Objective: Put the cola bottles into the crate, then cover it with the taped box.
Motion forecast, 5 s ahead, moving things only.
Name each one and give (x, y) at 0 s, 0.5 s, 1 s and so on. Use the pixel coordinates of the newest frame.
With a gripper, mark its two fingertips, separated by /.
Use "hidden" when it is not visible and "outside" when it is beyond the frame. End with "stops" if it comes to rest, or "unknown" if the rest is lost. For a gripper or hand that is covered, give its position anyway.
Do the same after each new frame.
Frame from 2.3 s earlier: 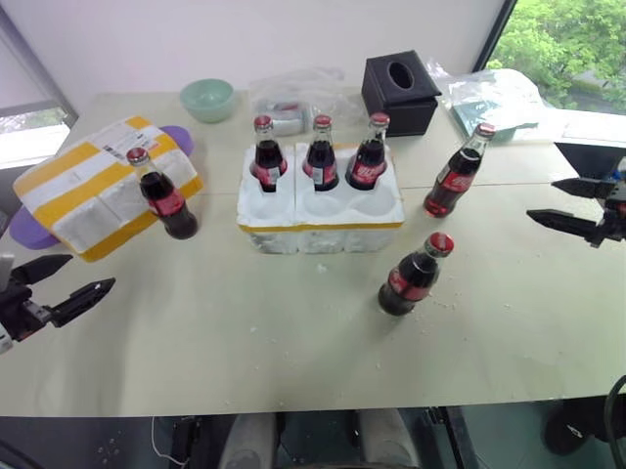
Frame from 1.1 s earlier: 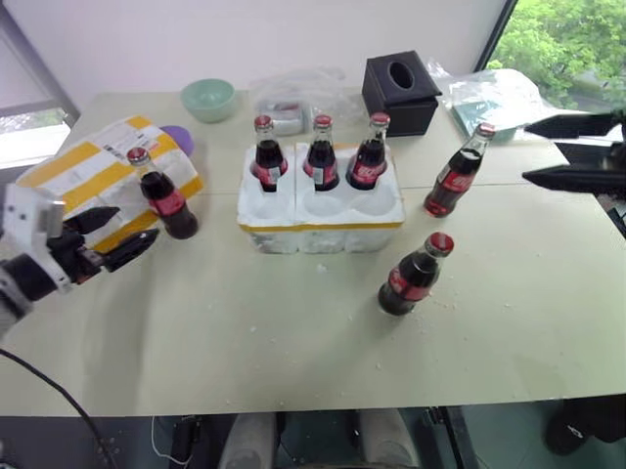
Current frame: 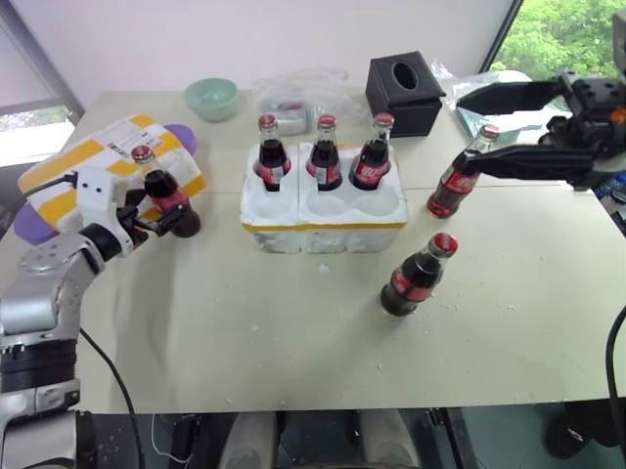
glass cola bottle: (167, 197) (171, 188) (176, 177) (220, 130) (271, 135) (272, 159) (274, 183) stops
left gripper: (156, 191)/(188, 207) (167, 180)/(198, 195) (177, 169)/(207, 184) (230, 127)/(256, 147) (282, 133)/(304, 160) (285, 155)/(305, 183) (288, 177)/(305, 206) (246, 141)/(257, 179) (255, 183)/(256, 228) (266, 198)/(264, 247) (268, 198)/(268, 248)
right gripper: (456, 103)/(463, 163) (455, 107)/(460, 164) (455, 113)/(456, 166) (452, 124)/(450, 172) (453, 133)/(448, 178) (456, 134)/(448, 178) (460, 135)/(448, 177) (507, 164)/(491, 198) (501, 238)/(483, 274) (452, 264)/(433, 301) (424, 264)/(401, 294)

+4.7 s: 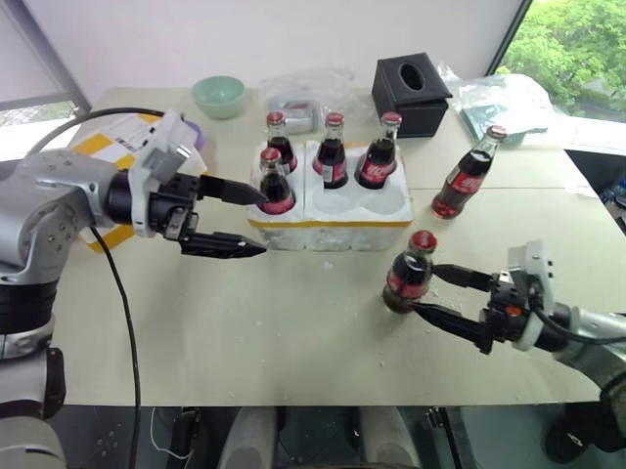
glass cola bottle: (409, 275) (415, 271) (424, 266) (422, 142) (352, 157) (343, 166) (337, 175) (331, 184) stops
left gripper: (269, 199)/(267, 249) (268, 196)/(269, 246) (266, 192)/(270, 242) (264, 199)/(269, 247) (244, 194)/(254, 243) (247, 190)/(258, 239) (253, 186)/(264, 234) (259, 182)/(270, 230) (265, 179)/(277, 228) stops
right gripper: (429, 269)/(411, 306) (424, 261)/(401, 289) (423, 256)/(399, 277) (408, 140)/(385, 165) (344, 154)/(328, 175) (367, 167)/(347, 190) (402, 181)/(378, 205) (436, 195)/(410, 220) (502, 186)/(461, 199) (478, 169)/(439, 179) (462, 160)/(429, 169)

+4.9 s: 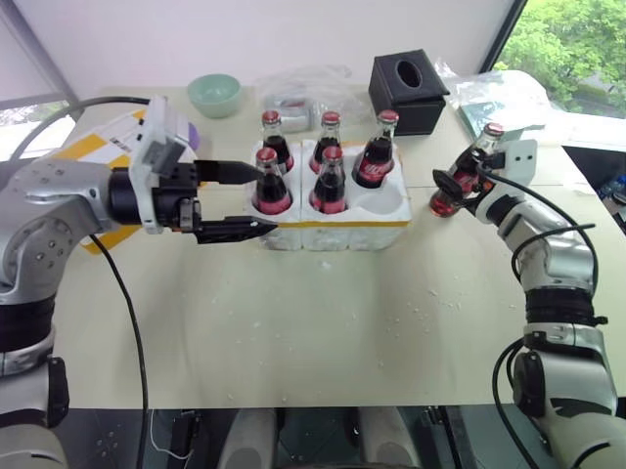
glass cola bottle: (463, 174) (438, 163) (414, 152) (399, 159) (383, 176) (378, 183) stops
white foam box with yellow tape: (111, 183) (111, 183) (111, 183) (111, 183) (111, 183) (111, 183) (111, 183) (111, 183) (111, 183) (104, 166) (124, 103)
left gripper: (265, 175)/(279, 225) (267, 174)/(280, 224) (268, 173)/(282, 223) (268, 172)/(282, 222) (267, 172)/(281, 223) (218, 183)/(235, 228) (108, 204)/(127, 232) (24, 217)/(46, 231) (42, 204)/(60, 219) (40, 199)/(52, 209) (41, 130)/(51, 140)
right gripper: (468, 162)/(433, 171) (439, 150)/(410, 160) (410, 137)/(386, 149) (393, 147)/(371, 163) (378, 166)/(351, 190) (381, 160)/(353, 193) (410, 132)/(388, 175) (432, 110)/(415, 161) (445, 111)/(433, 171) (451, 112)/(439, 173) (461, 120)/(449, 176)

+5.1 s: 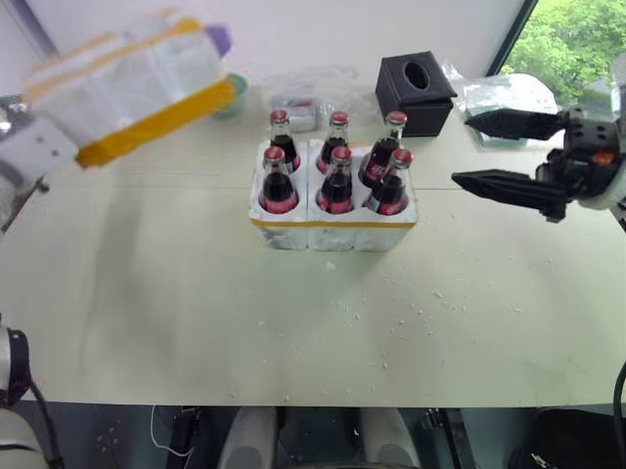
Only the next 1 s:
white foam box with yellow tape: (129, 88) (291, 64) (336, 93)
left gripper: (42, 113)/(52, 123) (180, 65)/(184, 78) (225, 84)/(227, 98)
right gripper: (464, 122)/(451, 177) (466, 137)/(451, 187) (472, 136)/(453, 184)

